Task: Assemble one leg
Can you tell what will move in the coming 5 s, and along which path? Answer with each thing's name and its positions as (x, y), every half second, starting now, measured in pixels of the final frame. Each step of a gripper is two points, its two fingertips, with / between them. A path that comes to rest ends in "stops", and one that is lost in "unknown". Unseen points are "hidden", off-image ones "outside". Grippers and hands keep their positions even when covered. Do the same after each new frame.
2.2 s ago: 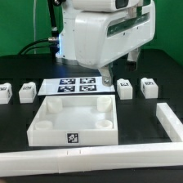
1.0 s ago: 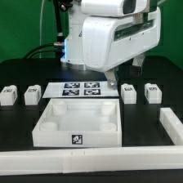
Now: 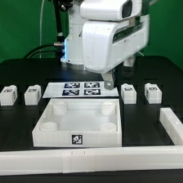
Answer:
white square tabletop: (80, 122) (80, 122) (80, 122) (84, 123) (89, 124) (89, 124) (101, 127) (119, 130) (130, 131) stops
gripper: (113, 87)/(128, 76) (93, 90)/(92, 79) (86, 113)/(82, 100) (84, 112)/(83, 103) (83, 108)/(83, 107) (83, 108)/(83, 107) (92, 110)/(91, 109) (119, 114)/(119, 113) (122, 114)/(121, 113) (123, 120)/(119, 108) (123, 121)/(119, 107)

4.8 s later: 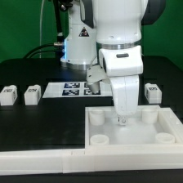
gripper: (123, 121)/(119, 107) (123, 110)/(122, 98) (139, 95)/(149, 85) (134, 93)/(157, 86) (142, 89)/(169, 85) (142, 86)/(168, 83) (143, 85)/(168, 83) (144, 91)/(169, 89) (143, 94)/(167, 93) (149, 94)/(160, 93) (149, 94)/(160, 93)

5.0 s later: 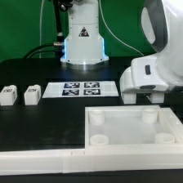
white table leg with tags: (155, 93) (153, 79) (154, 51) (156, 50) (155, 46) (157, 65) (172, 97) (172, 109) (168, 115) (167, 119) (165, 117)
gripper: (149, 94)/(160, 93) (146, 79)/(158, 77) (149, 47)/(163, 45) (145, 49)/(159, 47) (144, 38)/(161, 37) (144, 53)/(161, 52) (163, 90)/(180, 88) (163, 102)/(179, 99) (159, 110)/(175, 107) (158, 115)/(173, 112) (155, 116)/(176, 112)

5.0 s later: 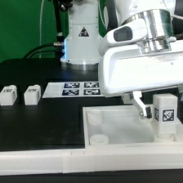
gripper: (155, 116)/(176, 112) (148, 117)/(181, 111) (149, 108)/outside (149, 107)/outside (154, 107)/outside (153, 112)/(181, 104) (157, 110)/(175, 108) (158, 111)/(174, 114) (166, 107)/(178, 116) (158, 106)/outside (146, 112)/outside

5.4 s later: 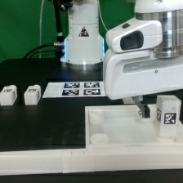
white table leg with tags: (168, 118) (167, 118) (167, 119) (167, 120) (167, 120) (168, 120) (167, 120) (166, 121) stops
gripper: (149, 116)/outside (159, 113)/(177, 113) (160, 113)/(172, 119) (159, 112)/(175, 121) (153, 113)/outside (151, 118)/outside (159, 116)/(177, 117) (160, 115)/(170, 121) (157, 113)/(179, 122) (147, 118)/outside (149, 120)/(181, 113)

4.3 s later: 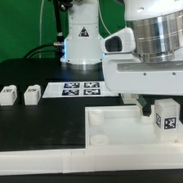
white square tabletop: (131, 131) (131, 131) (131, 131) (131, 131) (131, 131) (131, 131) (131, 131) (131, 131) (131, 131) (131, 129) (129, 126)
gripper: (150, 115)/outside (147, 120)/outside (156, 118)/(175, 116) (154, 115)/(168, 120) (156, 113)/(162, 121) (154, 111)/(181, 122) (148, 116)/outside (146, 121)/(180, 116) (156, 117)/(174, 119) (162, 115)/(171, 122) (168, 114)/(168, 123)

